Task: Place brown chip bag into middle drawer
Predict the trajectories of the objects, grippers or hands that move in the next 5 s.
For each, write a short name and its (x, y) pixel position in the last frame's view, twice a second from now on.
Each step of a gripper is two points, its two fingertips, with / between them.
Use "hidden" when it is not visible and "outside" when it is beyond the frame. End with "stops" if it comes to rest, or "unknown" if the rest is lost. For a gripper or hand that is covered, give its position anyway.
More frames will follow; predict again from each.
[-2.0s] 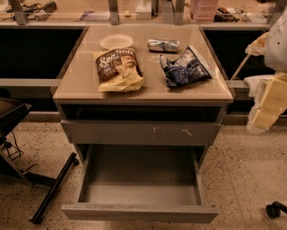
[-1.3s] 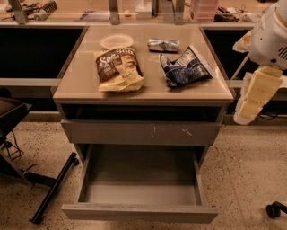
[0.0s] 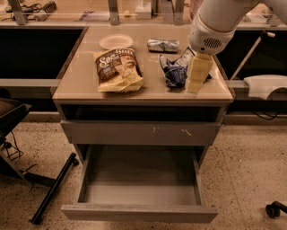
brown chip bag: (119, 70) (119, 70) (119, 70) (119, 70) (119, 70) (119, 70) (120, 71) (119, 69) (118, 67) (118, 66) (130, 58)
robot gripper: (190, 96)/(191, 38) (180, 89)/(181, 33) (162, 78)/(163, 27) (145, 73)/(145, 27) (138, 81)/(137, 40) (131, 89)/(128, 53) (128, 91)/(125, 60) (127, 86)/(125, 66) (126, 81)/(124, 72) (125, 77)/(123, 69) (134, 63)/(133, 55)

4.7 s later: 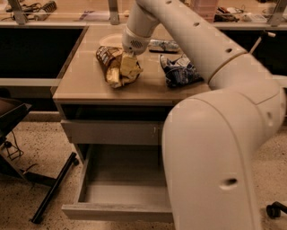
brown chip bag: (119, 66) (136, 54) (147, 26) (151, 3) hidden hidden hidden hidden hidden hidden hidden
robot gripper: (124, 75)/(123, 67) (139, 57)/(138, 50) outside outside outside outside outside outside outside outside outside

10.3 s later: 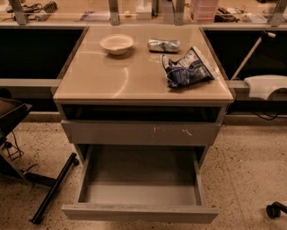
brown chip bag: hidden hidden (283, 4) (277, 13) (262, 40) (244, 128) (236, 140) (219, 148) (200, 159) (195, 168) (190, 177)
robot gripper: outside outside outside outside outside outside outside (250, 173)/(258, 156) (215, 175)/(220, 164) (208, 181)/(213, 171) (200, 187)/(206, 178)

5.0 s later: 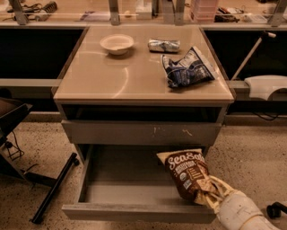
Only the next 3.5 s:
brown chip bag: (190, 177) (188, 186) (181, 179) (173, 174) (174, 175) (170, 179) (178, 184) (179, 183)
robot gripper: (200, 187)/(206, 178) (196, 193)/(201, 185) (186, 188)/(192, 181) (178, 183)/(184, 176) (178, 183)/(184, 177) (175, 186)/(180, 179) (183, 190)/(188, 184) (185, 190)/(190, 183)

